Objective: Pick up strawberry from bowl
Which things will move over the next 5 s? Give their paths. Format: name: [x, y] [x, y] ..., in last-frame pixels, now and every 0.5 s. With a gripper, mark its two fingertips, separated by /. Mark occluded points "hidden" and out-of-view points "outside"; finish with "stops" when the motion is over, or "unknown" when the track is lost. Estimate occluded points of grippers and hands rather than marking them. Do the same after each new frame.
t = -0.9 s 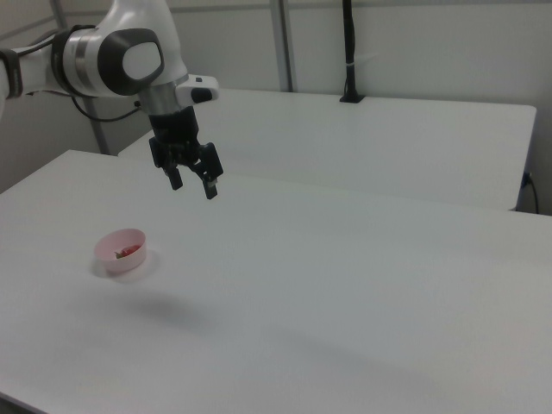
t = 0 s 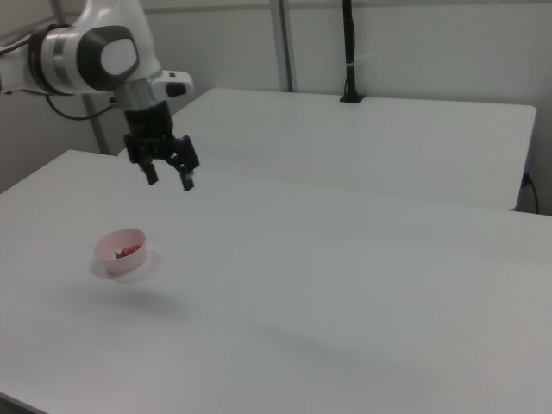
red strawberry: [128, 253] [128, 253] [128, 253] [128, 253] [125, 253] [128, 248] [146, 228] [164, 208] [186, 202] [216, 217] [246, 232]
black robot gripper: [153, 183]/[188, 190] [122, 199]/[158, 203] [110, 219]/[143, 223] [104, 241]/[133, 243] [108, 250]/[133, 249] [116, 252]/[138, 249] [137, 232]/[156, 232] [157, 211]/[174, 214] [169, 197]/[188, 201] [170, 191]/[197, 195] [170, 185]/[205, 189]

